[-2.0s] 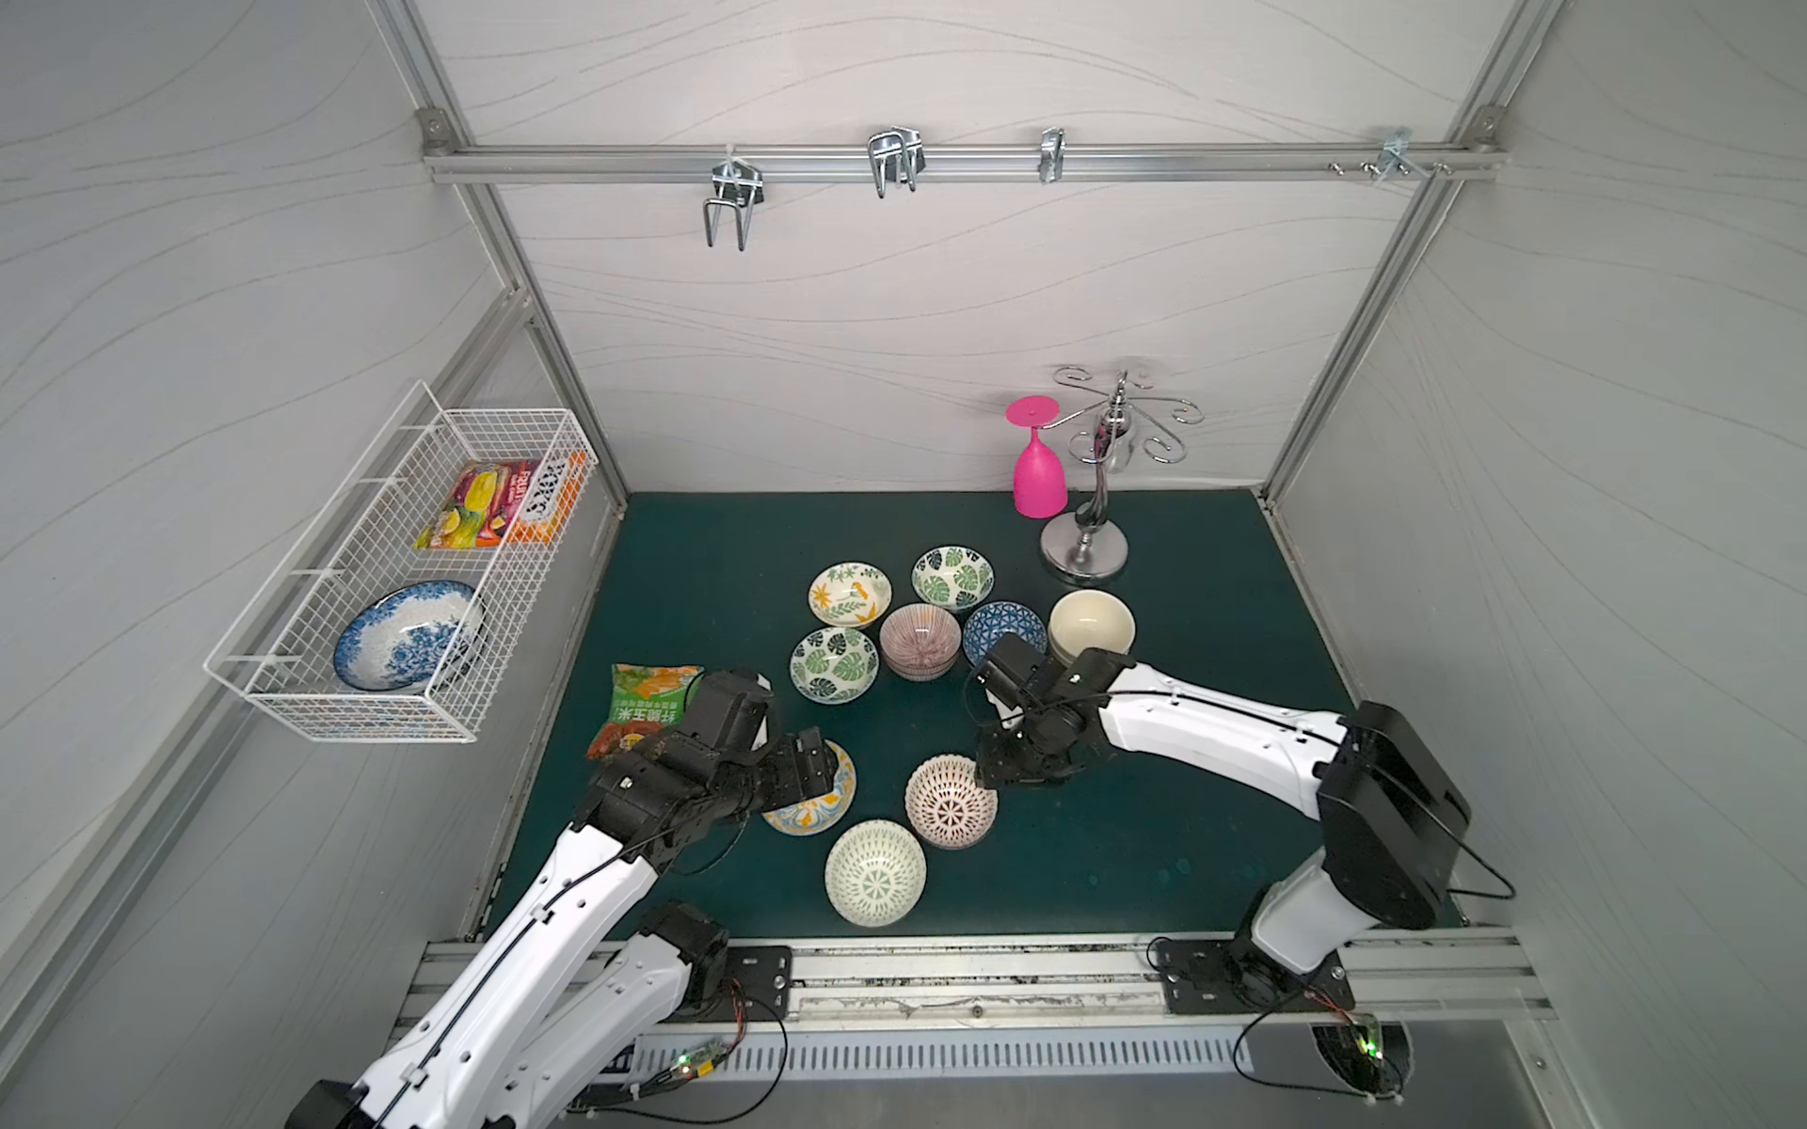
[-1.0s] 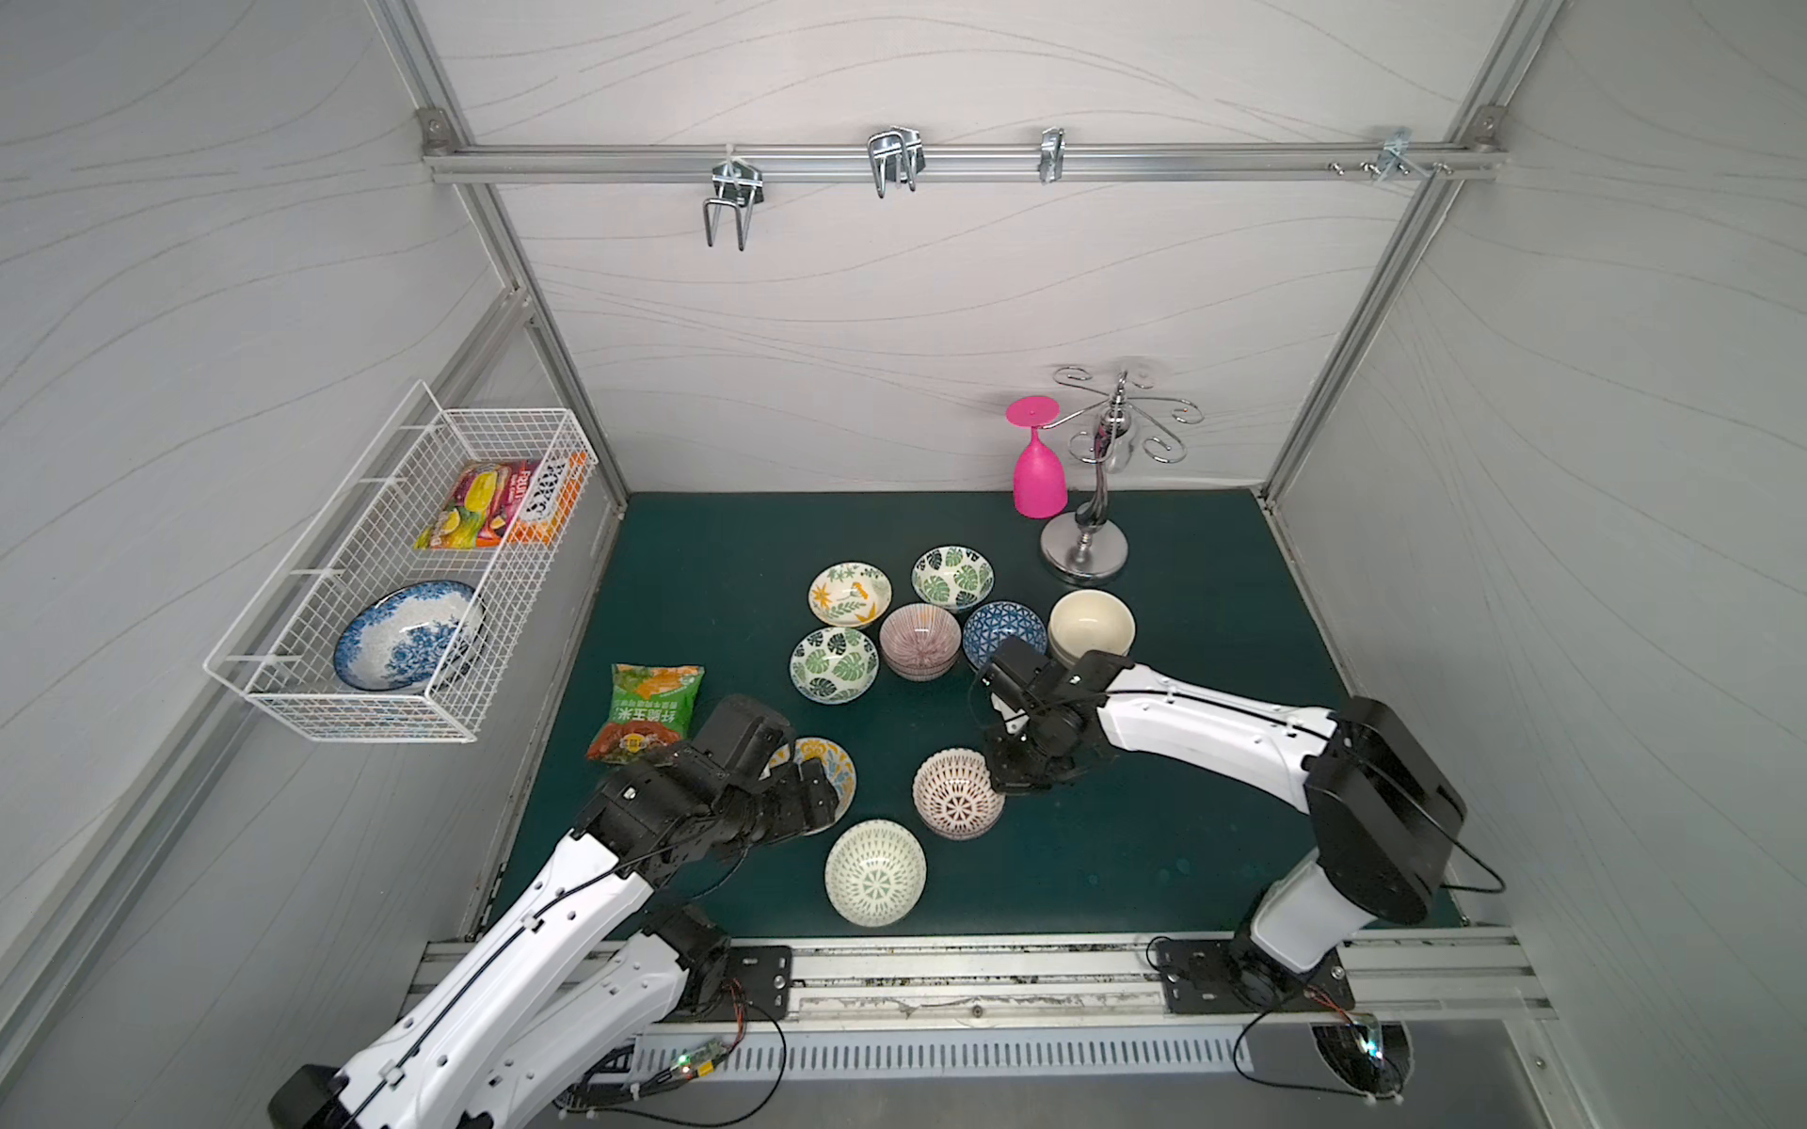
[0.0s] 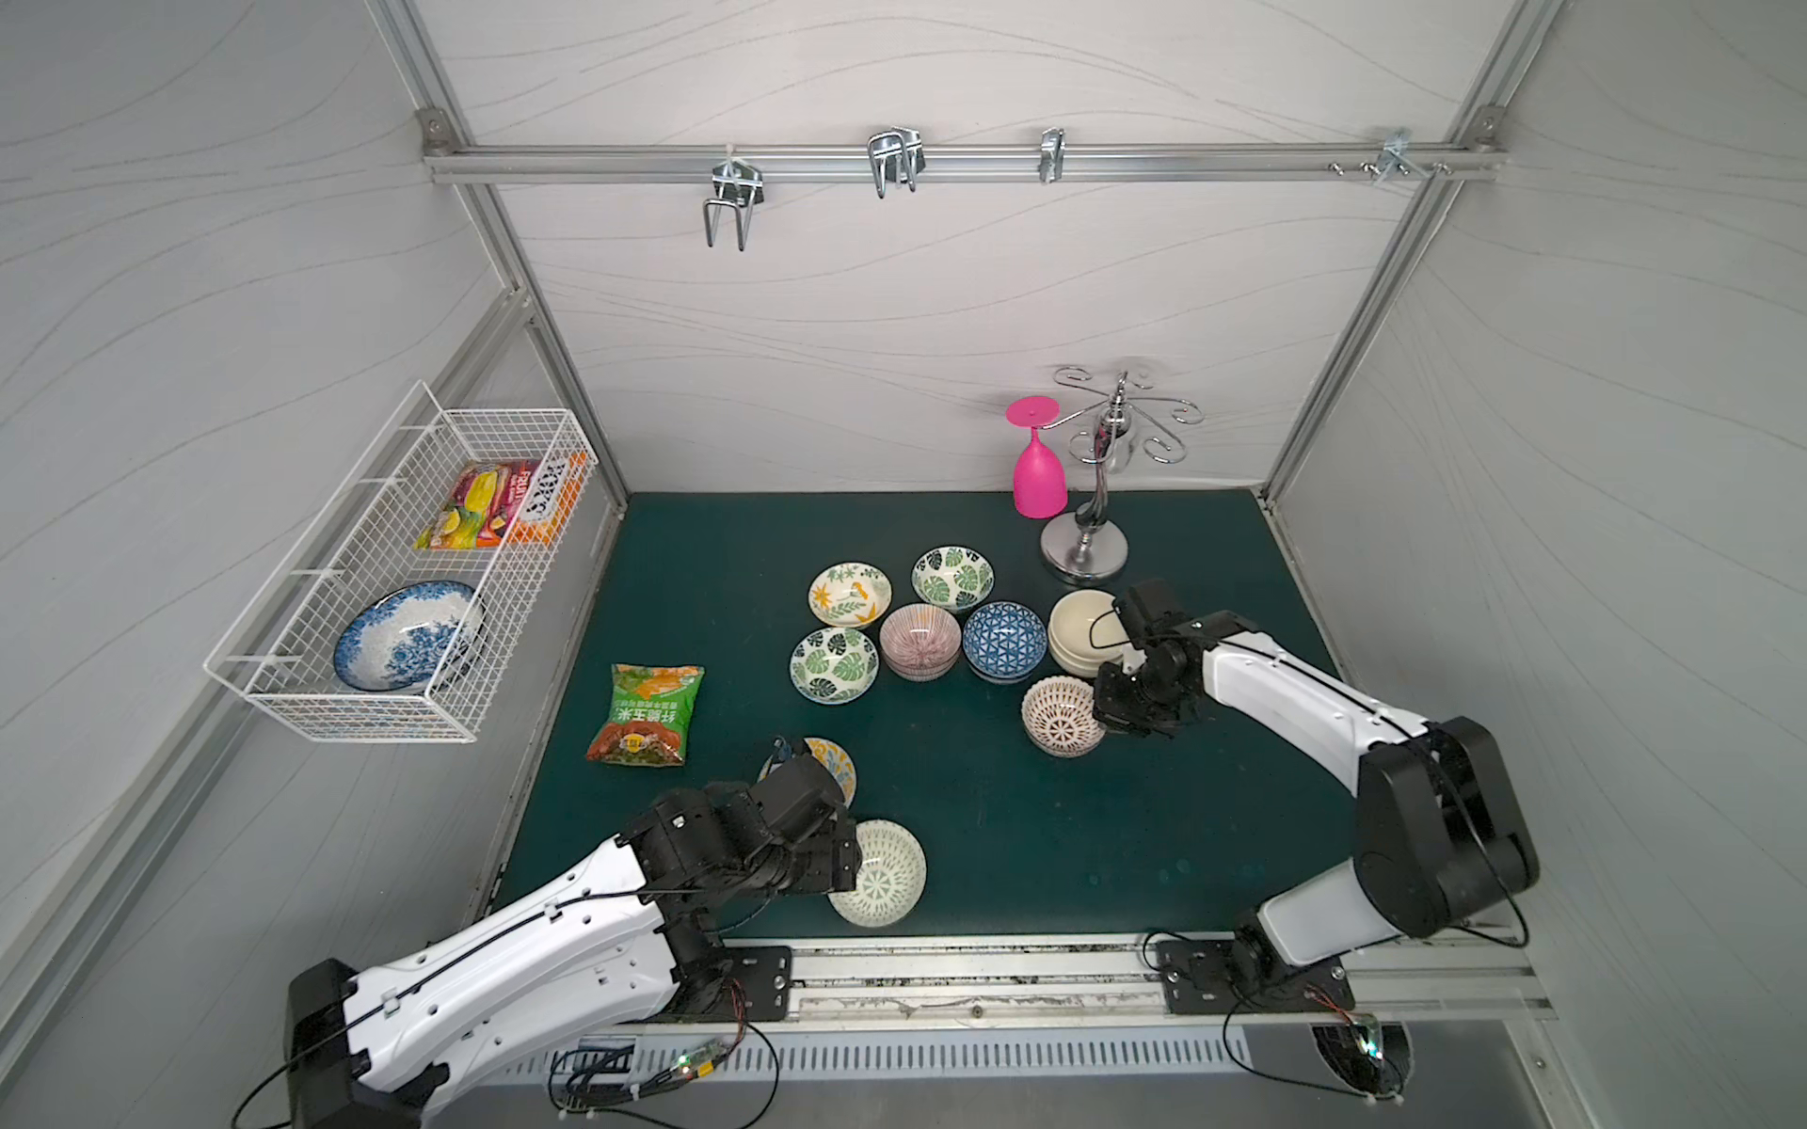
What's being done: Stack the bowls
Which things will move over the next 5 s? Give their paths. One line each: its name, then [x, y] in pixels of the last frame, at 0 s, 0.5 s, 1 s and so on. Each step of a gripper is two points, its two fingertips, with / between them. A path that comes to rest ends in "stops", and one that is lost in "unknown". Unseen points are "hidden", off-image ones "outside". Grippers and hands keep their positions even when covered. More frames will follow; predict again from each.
pale green lattice-patterned bowl: [875, 872] [875, 872] [875, 872] [881, 876] [909, 866] [970, 810] [1062, 714] [1070, 700] stops
left gripper: [853, 852]/[839, 878] [858, 867]/[841, 886] [853, 869]/[839, 883] [855, 873]/[842, 883] [879, 863]/[868, 871] [939, 804]/[927, 811] [1031, 700]/[1019, 706] [1045, 686]/[1033, 692] stops
right gripper: [1093, 708]/[1107, 714] [1090, 697]/[1104, 703] [1090, 692]/[1110, 703] [1121, 670]/[1133, 693] [1136, 666]/[1146, 694] [1139, 672]/[1151, 700] [1149, 677]/[1160, 706] stops

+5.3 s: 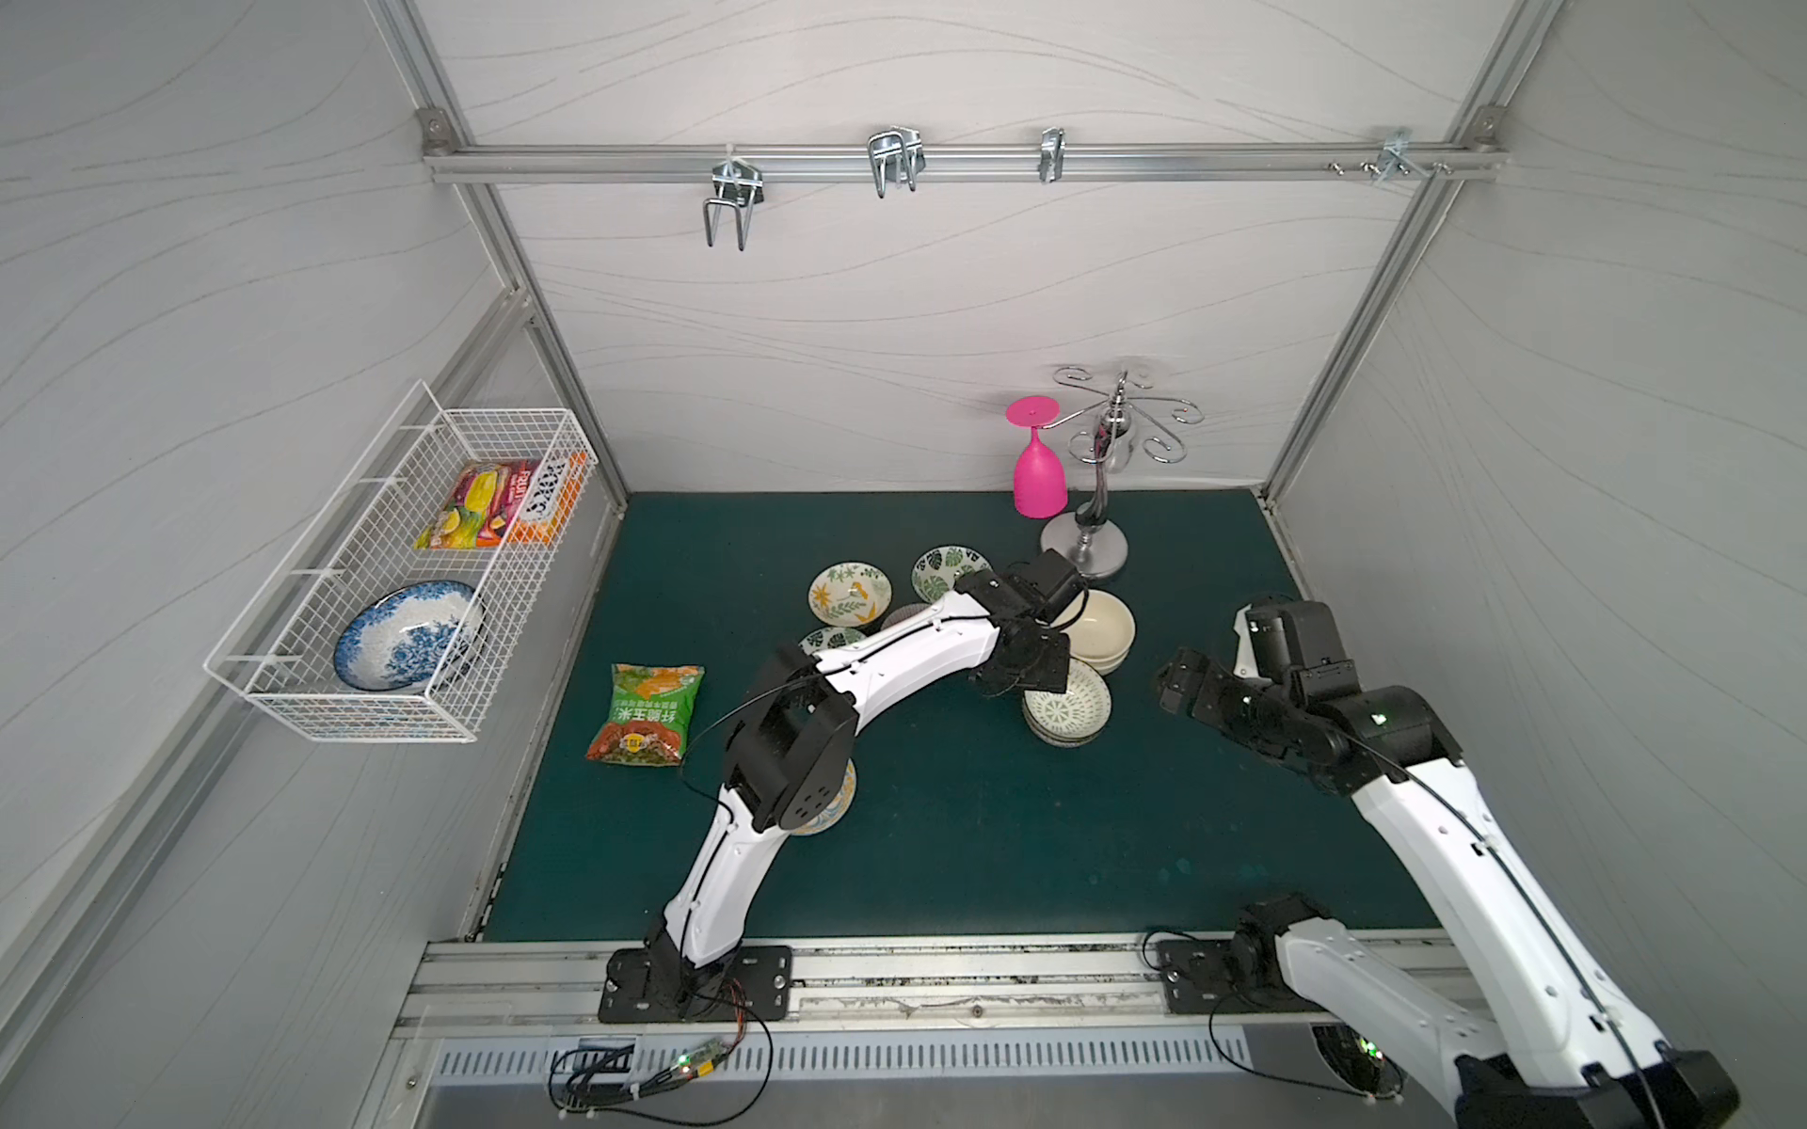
yellow and blue patterned bowl: [808, 787] [808, 787] [808, 787] [808, 787] [808, 787] [808, 787] [808, 787] [810, 787] [821, 783] [860, 789] [927, 746]
left gripper: [1062, 677]/[1036, 686] [1049, 683]/[1022, 696] [1048, 683]/[1019, 697] [1048, 684]/[1019, 697] [990, 699]/[960, 713] [846, 732]/[811, 751] [813, 770]/[778, 785] [801, 798]/[770, 809] [800, 797]/[779, 806] [831, 800]/[818, 806] [896, 752]/[885, 758]
right gripper: [1158, 675]/[1169, 706] [1158, 675]/[1169, 706] [1158, 675]/[1169, 706] [1158, 673]/[1169, 704] [1127, 676]/[1137, 709] [1049, 687]/[1058, 723] [1037, 684]/[1048, 721] [1037, 681]/[1048, 717] [1038, 682]/[1050, 719] [1065, 681]/[1077, 716] [1086, 680]/[1097, 714]

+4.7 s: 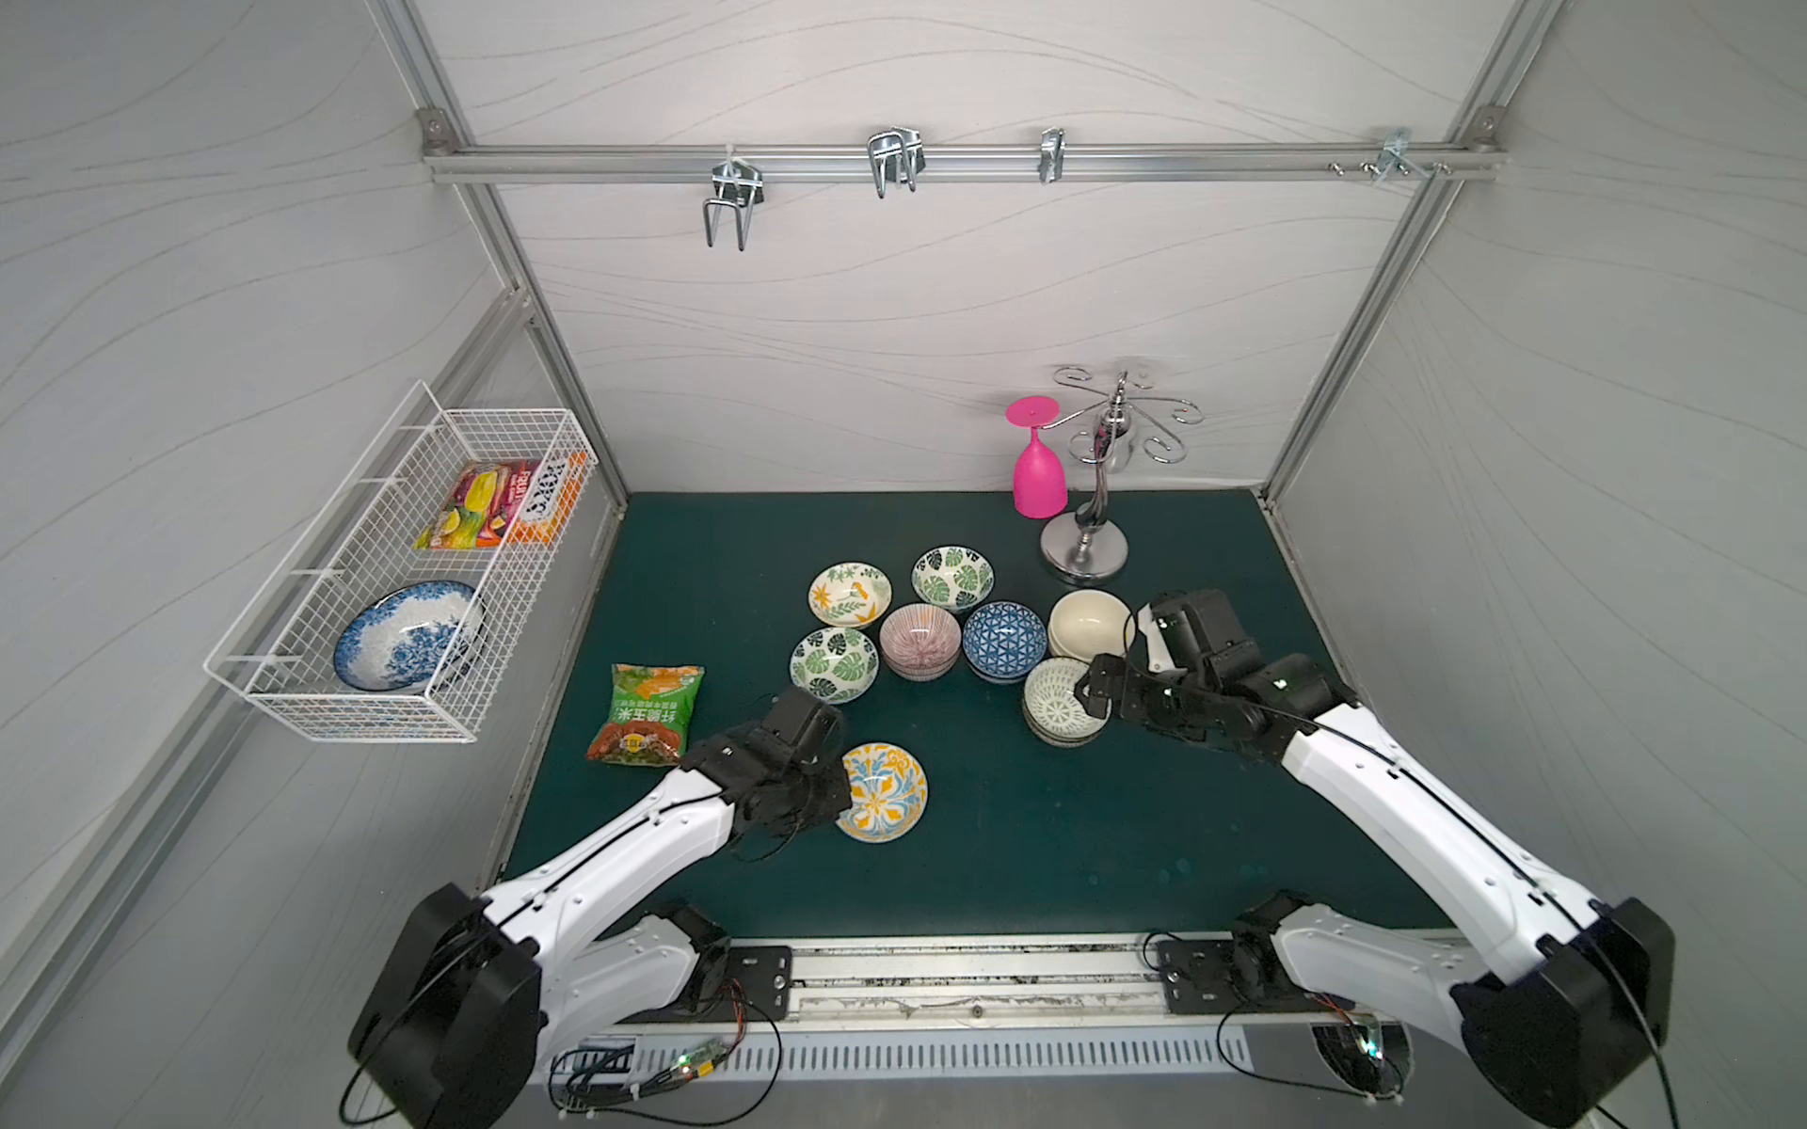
yellow and blue patterned bowl: [878, 793] [952, 722] stops
left gripper: [847, 802]/[836, 807] [921, 727]/[910, 733] [936, 719]/[925, 724] [938, 712]/[921, 721] [919, 693]/[891, 709] [852, 606]/[814, 627] [833, 586]/[800, 604] stops
right gripper: [1079, 680]/[1090, 714] [1089, 680]/[1100, 714] [1092, 678]/[1103, 710] [1096, 675]/[1107, 707] [1101, 670]/[1112, 704] [1095, 654]/[1106, 688] [1089, 640]/[1100, 672] stops

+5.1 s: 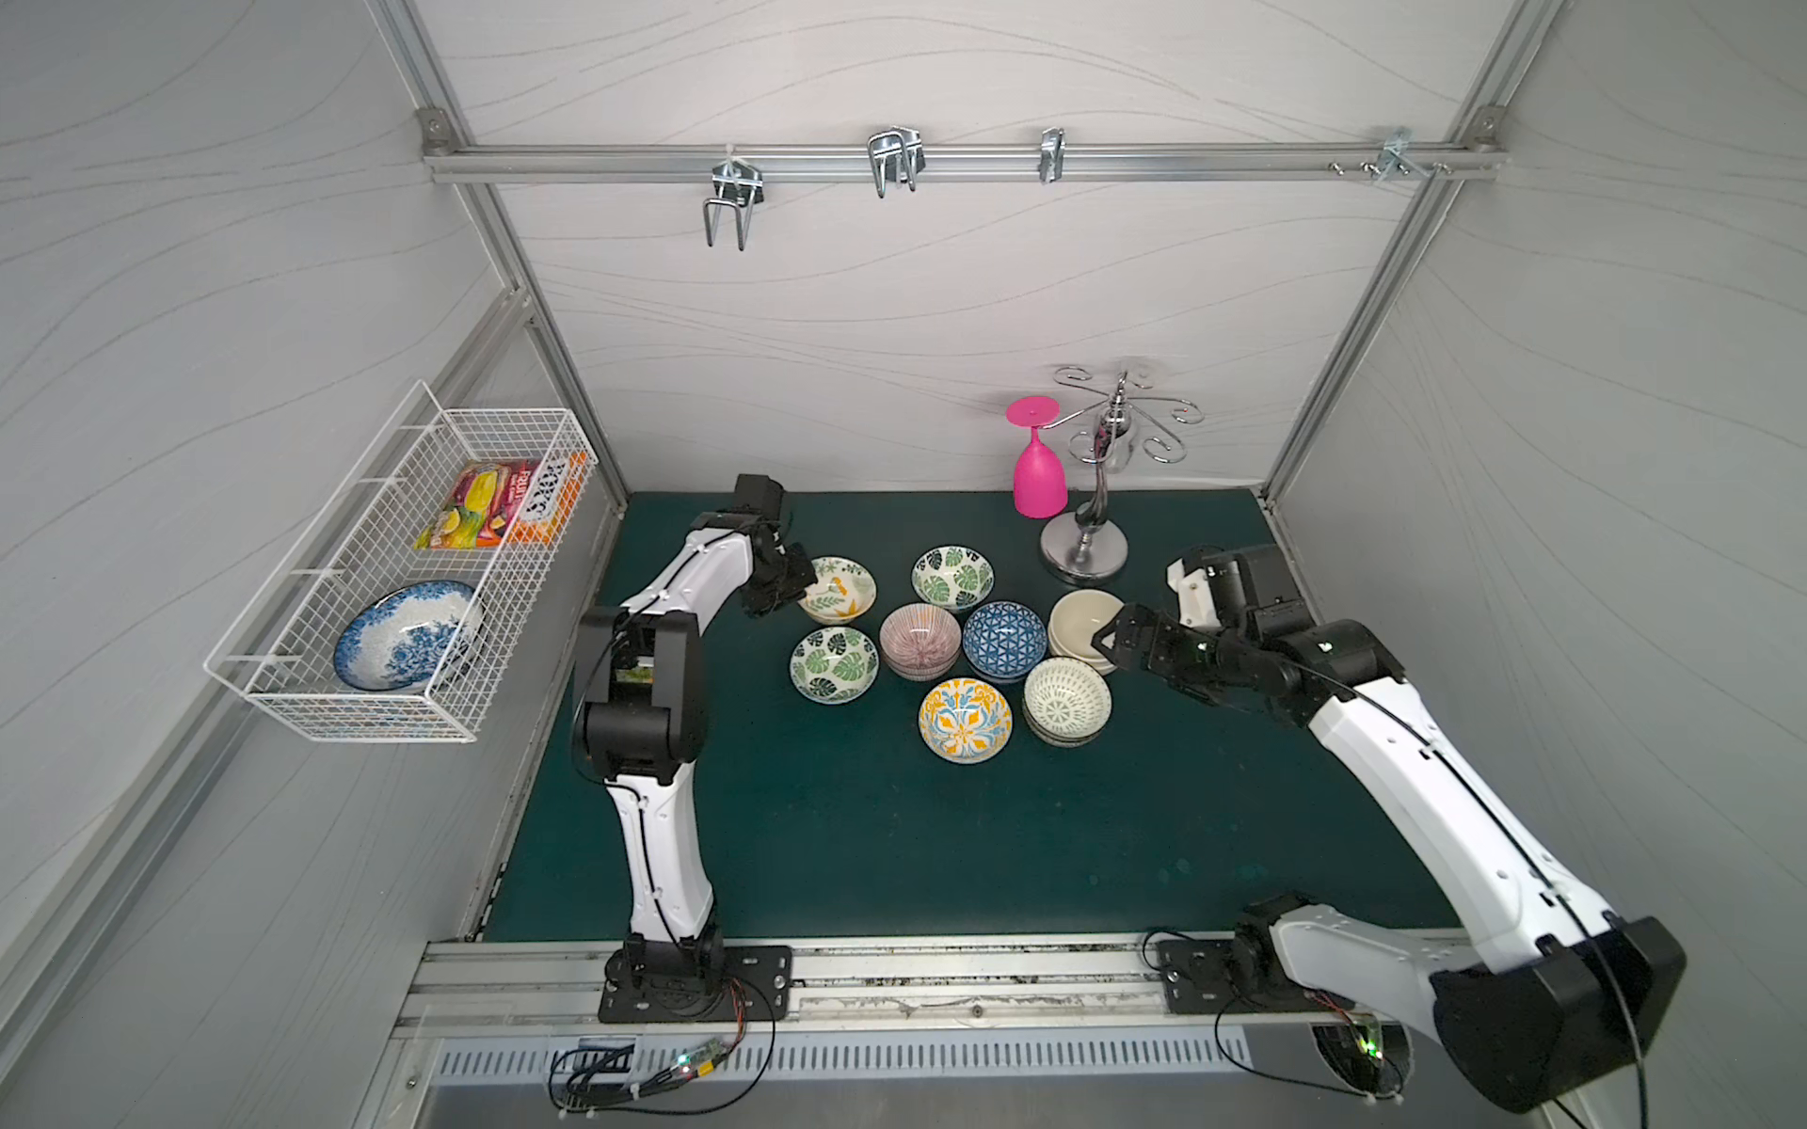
white bowl with orange flowers: [833, 590] [863, 596] [923, 683] [955, 712] stops
left gripper: [813, 581]/[799, 593] [832, 592]/[820, 601] [884, 680]/[872, 689] [919, 709]/[908, 718] [932, 711]/[921, 720] [939, 711]/[927, 720] [943, 710]/[925, 721] [939, 708]/[917, 723] [929, 707]/[905, 724] [912, 707]/[887, 727] [837, 723]/[809, 746]
right gripper: [1095, 632]/[1107, 663] [1098, 643]/[1109, 674] [1098, 660]/[1110, 692] [1105, 670]/[1116, 703] [1107, 672]/[1118, 703] [1107, 672]/[1118, 703] [1107, 670]/[1118, 701] [1087, 657]/[1100, 688] [1052, 622]/[1065, 653] [1025, 576]/[1037, 607] [993, 546]/[1008, 568]

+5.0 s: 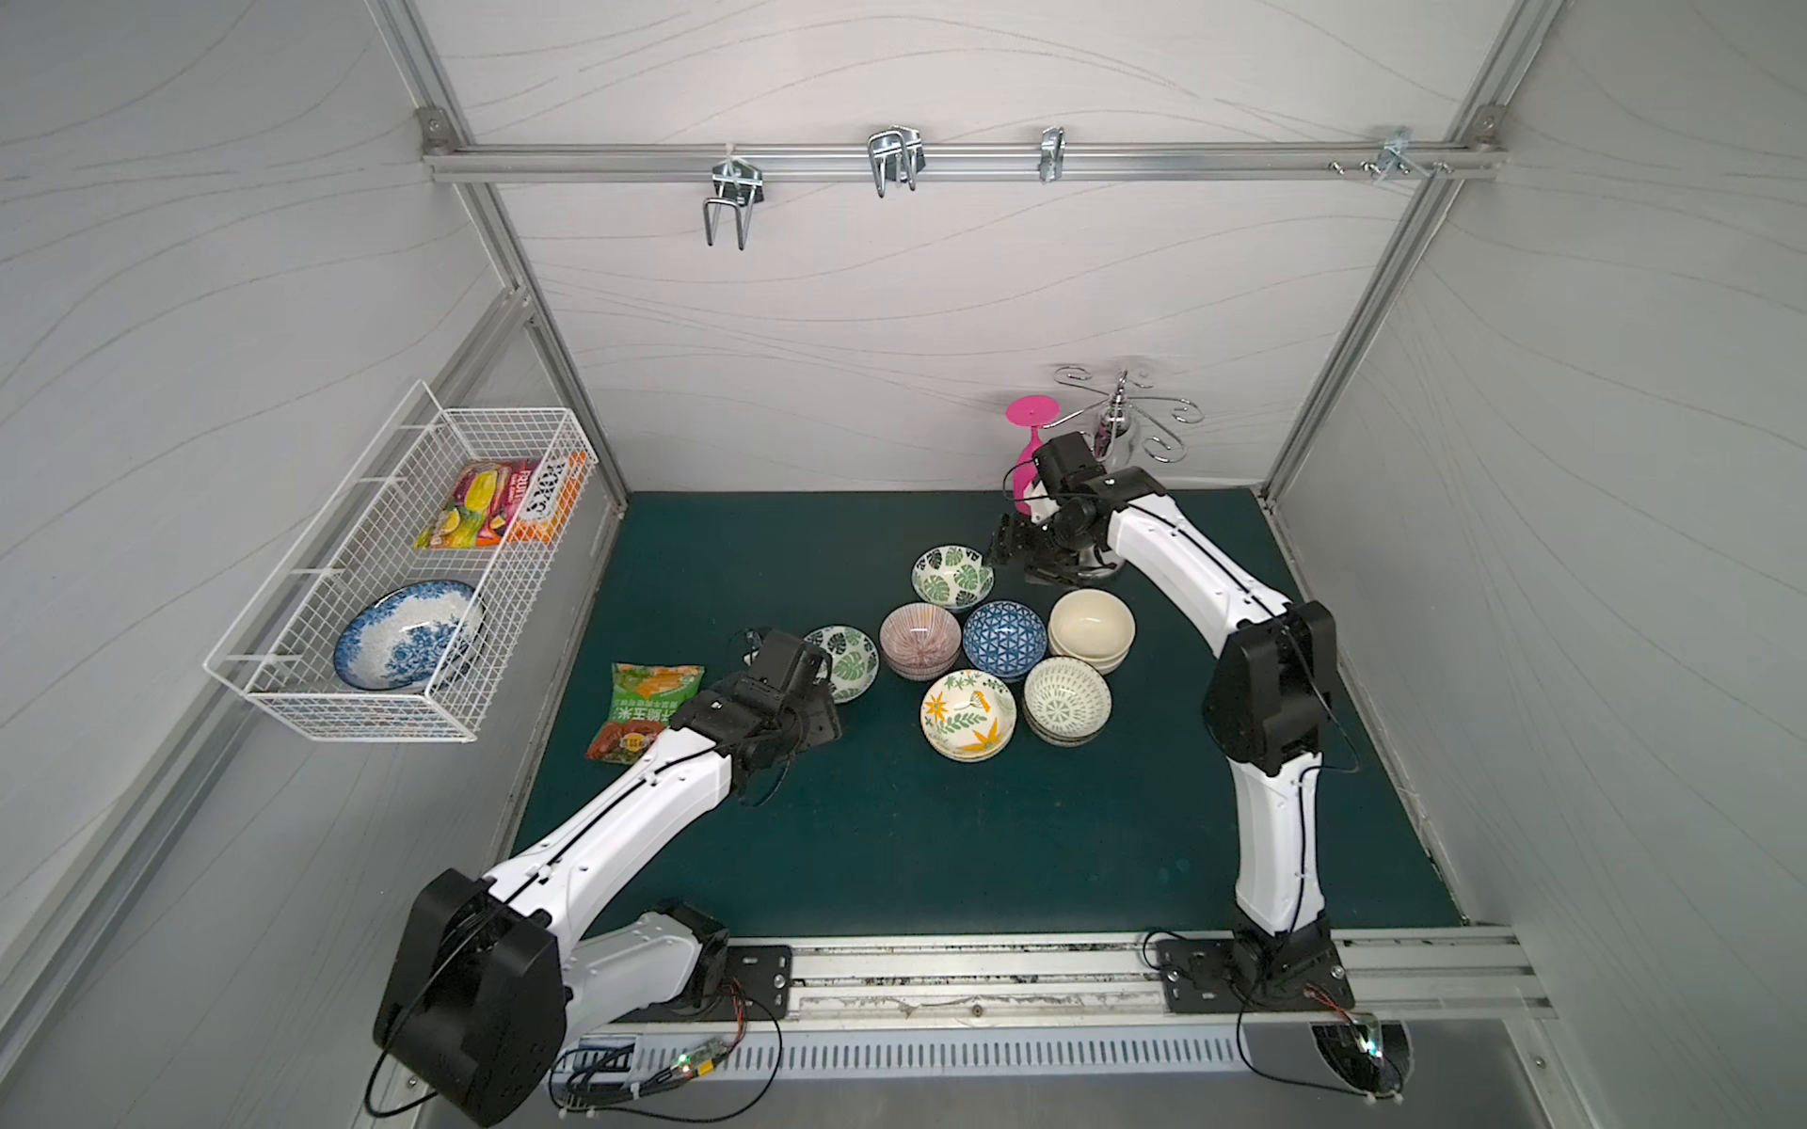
green leaf-patterned bowl: [952, 579] [952, 579] [952, 579] [950, 577] [949, 576] [956, 564] [987, 642] [1024, 780] [1033, 805] stops
left gripper: [839, 723]/[810, 745] [819, 728]/[793, 754] [819, 733]/[793, 758] [819, 734]/[793, 759] [819, 734]/[796, 759] [821, 725]/[808, 756] [819, 716]/[808, 748] [811, 709]/[807, 744] stops
right gripper: [994, 545]/[1008, 567] [988, 562]/[1005, 579] [983, 569]/[998, 579] [981, 570]/[993, 577] [980, 570]/[991, 576] [994, 560]/[1006, 565] [1028, 641]/[1042, 647] [1066, 772]/[1080, 777] [1075, 799]/[1089, 803] [1071, 789]/[1087, 798] [1075, 777]/[1093, 794]

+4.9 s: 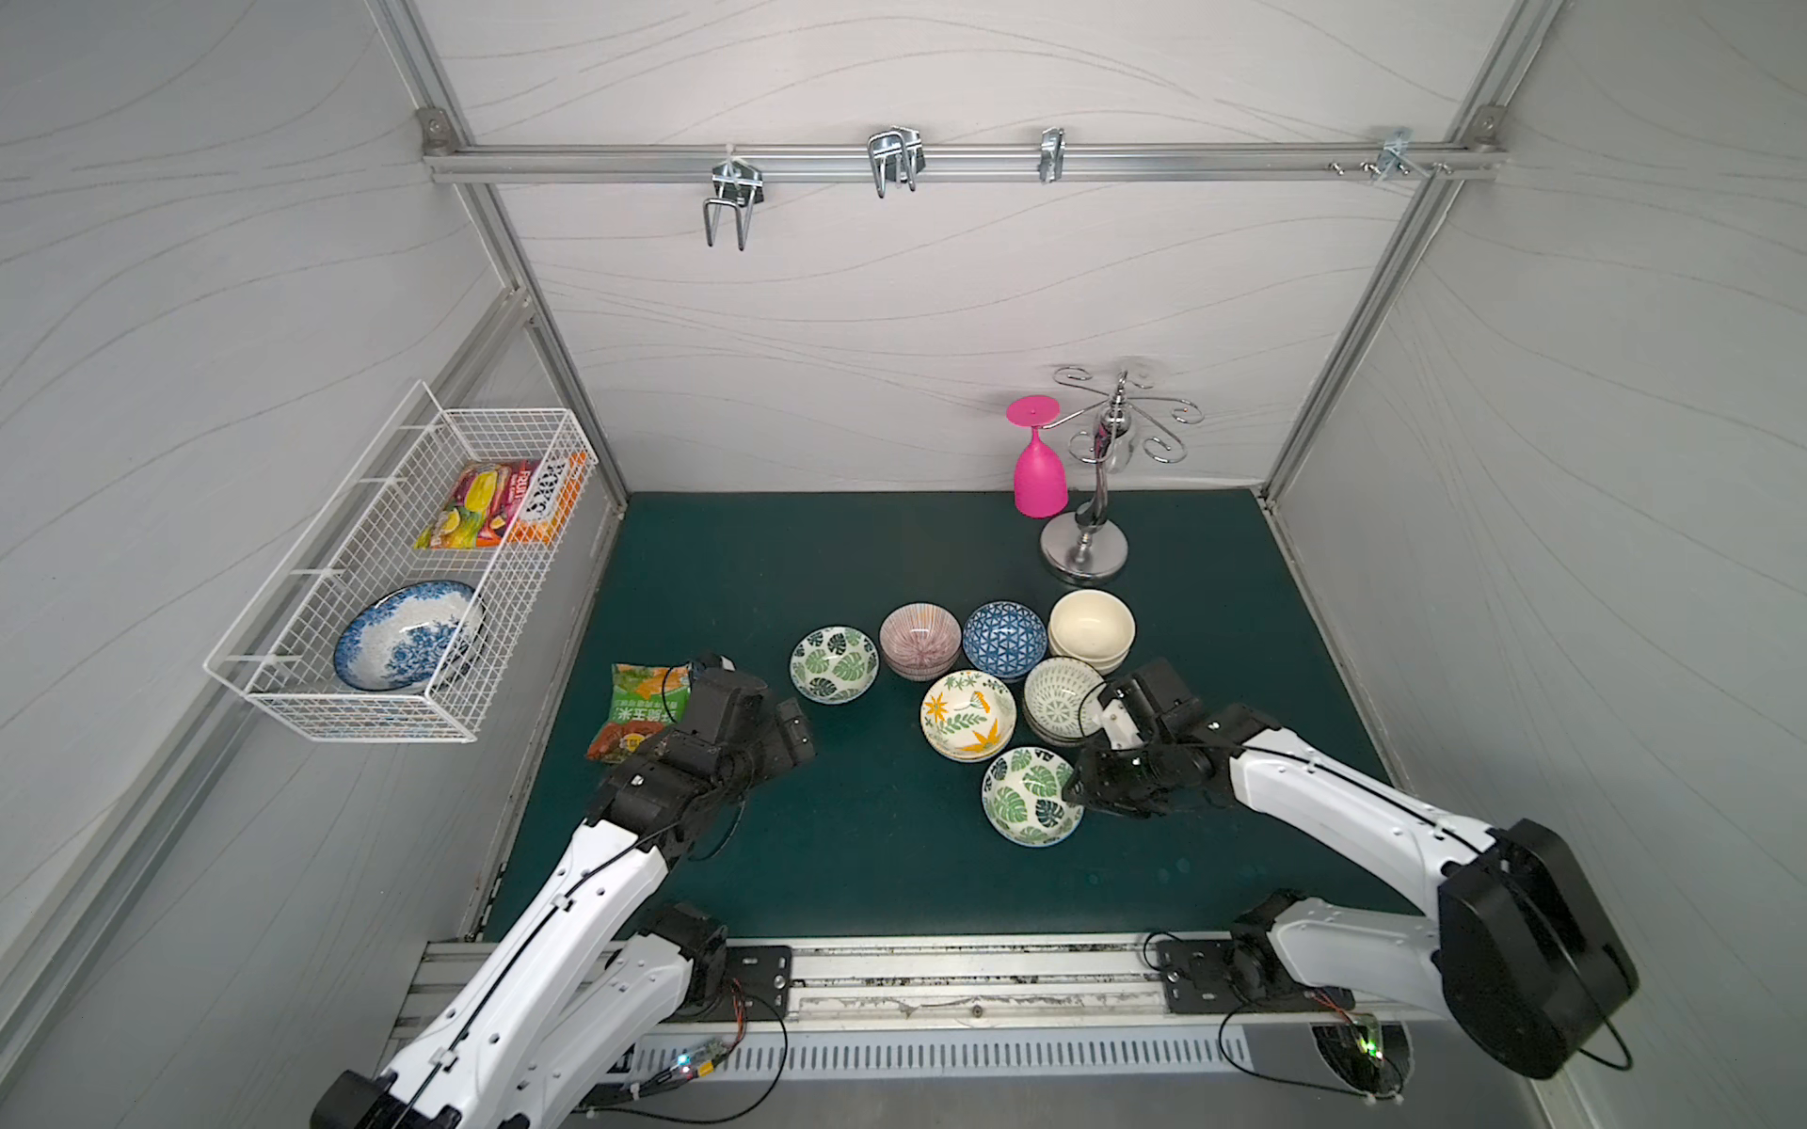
green leaf-patterned bowl: [833, 666] [833, 666] [833, 666] [833, 666] [838, 671] [833, 672] [876, 730] [923, 792] [1023, 801] stops
left gripper: [802, 717]/[808, 756] [818, 685]/[805, 717] [819, 673]/[794, 698] [824, 677]/[799, 697] [827, 683]/[809, 697] [817, 678]/[802, 689] [849, 729]/[836, 739] [884, 784]/[873, 792] [987, 785]/[975, 793] [1005, 782]/[994, 791] [1008, 782]/[992, 793]
right gripper: [1067, 787]/[1087, 802] [1107, 735]/[1119, 765] [1120, 710]/[1131, 738] stops

